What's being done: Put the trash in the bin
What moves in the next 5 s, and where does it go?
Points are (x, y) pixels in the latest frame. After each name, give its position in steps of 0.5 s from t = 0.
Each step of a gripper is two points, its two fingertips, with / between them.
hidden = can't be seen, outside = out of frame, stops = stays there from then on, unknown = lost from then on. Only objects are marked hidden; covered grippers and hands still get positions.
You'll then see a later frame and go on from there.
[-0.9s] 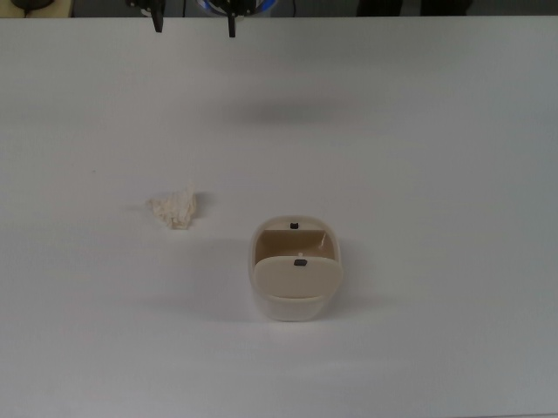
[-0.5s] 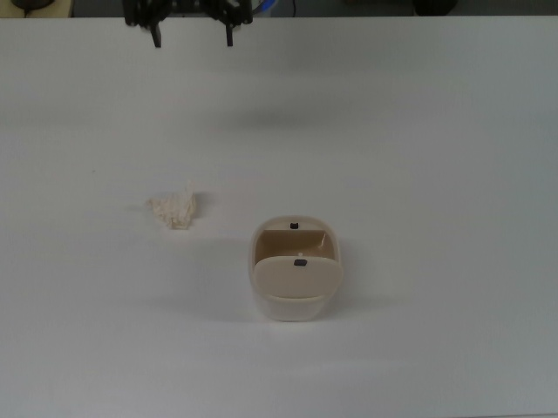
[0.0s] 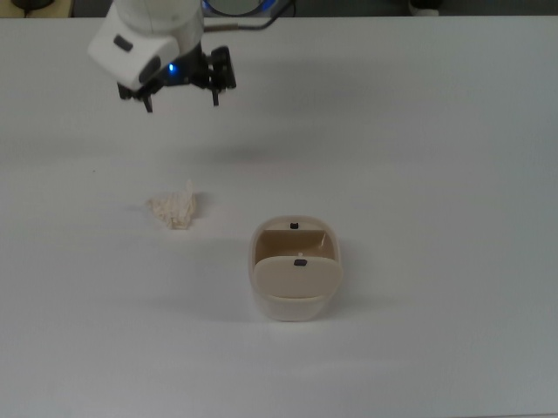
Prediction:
crumpled white tissue: (174, 209) (174, 209) (172, 210) (180, 209) (234, 220) (297, 255) (306, 263) stops
gripper: (155, 108)/(215, 102) (156, 177)/(206, 172) (181, 203)/(198, 200) (187, 202)/(188, 201) (250, 201)/(251, 201) (292, 231)/(309, 226) (259, 211)/(311, 197) (177, 87)/(244, 79) (131, 3)/(201, 6) (126, 9)/(195, 14) (127, 9)/(196, 14)

